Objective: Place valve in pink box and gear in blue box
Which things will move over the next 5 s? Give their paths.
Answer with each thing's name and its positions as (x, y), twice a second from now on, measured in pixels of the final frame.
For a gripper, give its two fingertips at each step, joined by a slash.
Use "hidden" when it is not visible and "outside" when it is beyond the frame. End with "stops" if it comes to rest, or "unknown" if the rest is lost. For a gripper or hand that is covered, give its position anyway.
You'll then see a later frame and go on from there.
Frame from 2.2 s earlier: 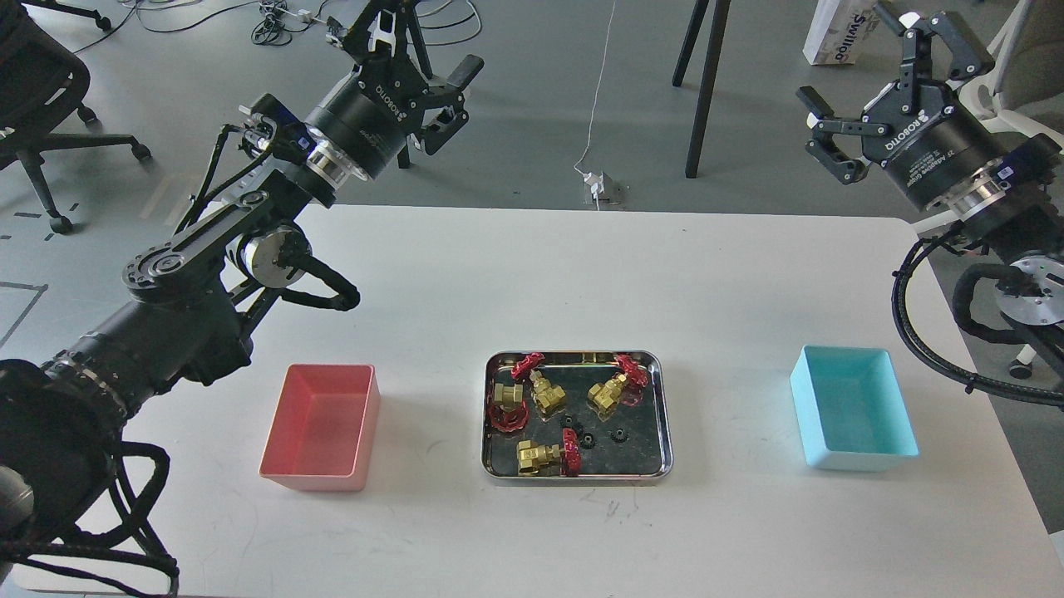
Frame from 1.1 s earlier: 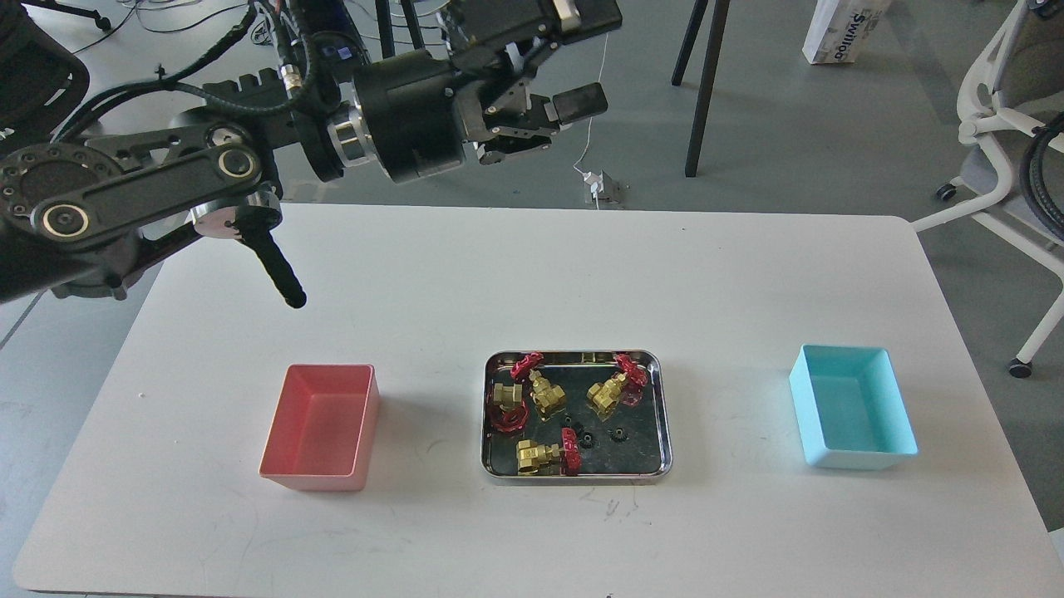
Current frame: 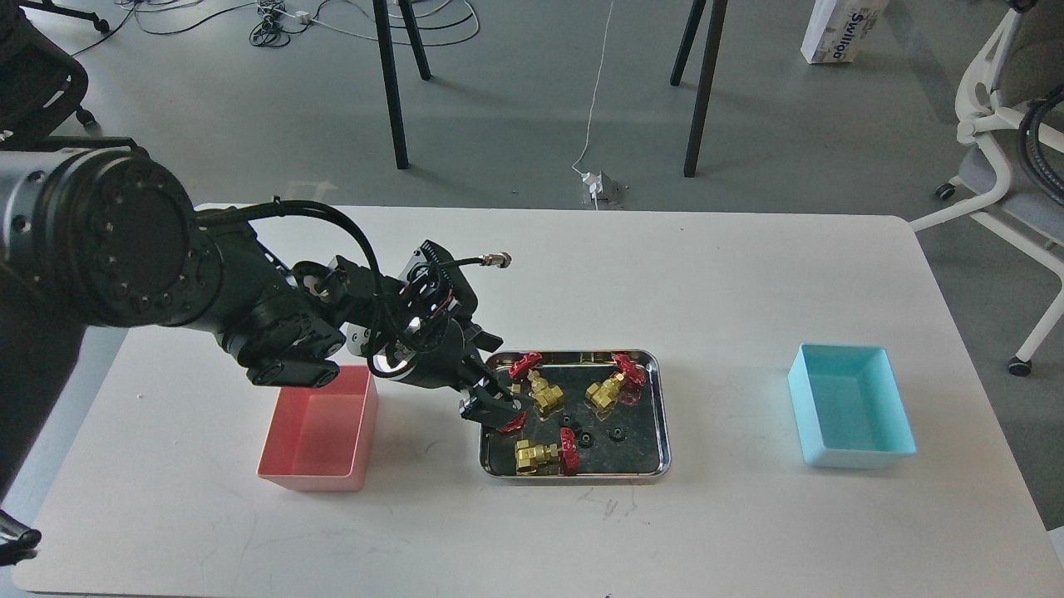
brass valve with red handwheel: (507, 407) (507, 407) (507, 407) (510, 406) (517, 402) (509, 364) (345, 359) (324, 389) (323, 412) (322, 421) (319, 432)
robot's left gripper: (515, 404)/(485, 351) (512, 406)/(485, 360) (502, 408)/(485, 376) (497, 403)/(491, 390) (503, 398)/(500, 392) (497, 360)/(493, 353) (336, 358)/(332, 353) (311, 411)/(306, 406) (312, 417)/(306, 410) (306, 426)/(297, 418) (322, 424)/(302, 404)

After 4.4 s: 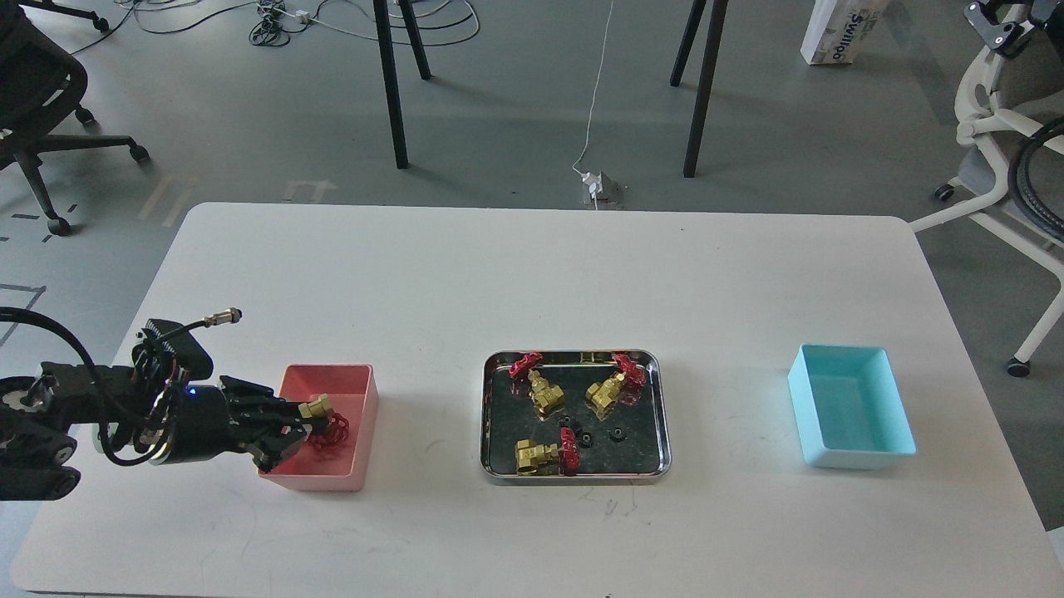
robot's left gripper: (308, 425)/(300, 416) (322, 423)/(303, 404) (355, 333)/(321, 310) outside outside (578, 13)/(639, 95) (575, 33)/(635, 113) (576, 56)/(634, 133) (572, 67)/(629, 142) (574, 71)/(628, 146) (574, 80)/(627, 154)
robot's right gripper: outside outside outside (768, 4)/(788, 67) (670, 393)/(710, 352) (623, 425)/(644, 394) (611, 439)/(628, 409) (614, 445)/(630, 417) (615, 442)/(630, 419) (612, 443)/(625, 423) (609, 446)/(621, 427)

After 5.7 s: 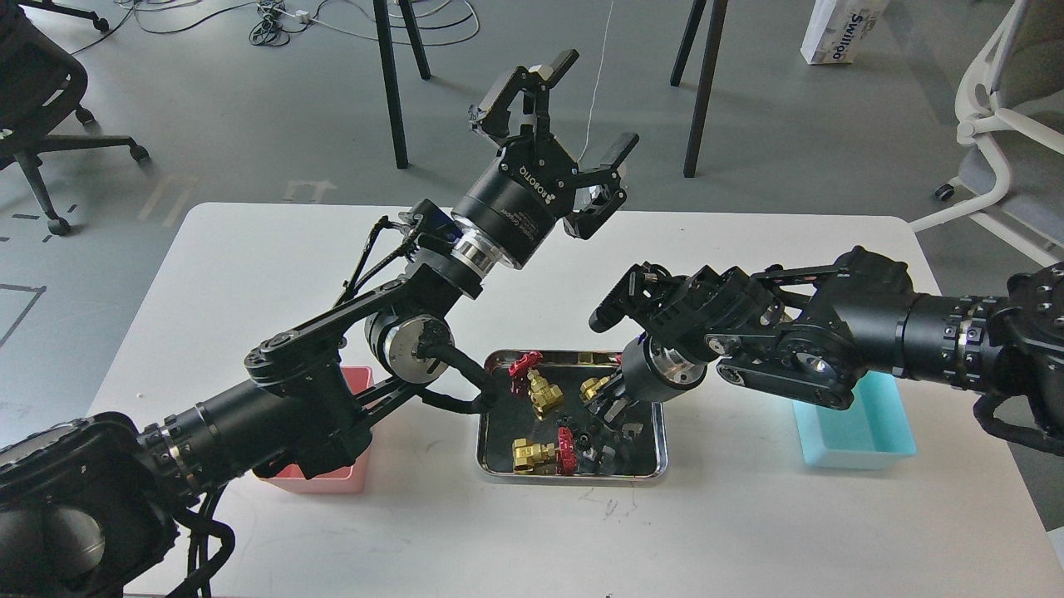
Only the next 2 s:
small black gear: (598, 414) (790, 374) (863, 390) (832, 394) (823, 392)
robot's left gripper: (578, 83)/(631, 156) (577, 85)/(629, 158) (577, 86)/(629, 159) (574, 88)/(623, 162) outside
robot's right gripper: (594, 407)/(598, 401) (841, 313)/(848, 312) (861, 382)/(898, 376) (829, 311)/(882, 319) outside

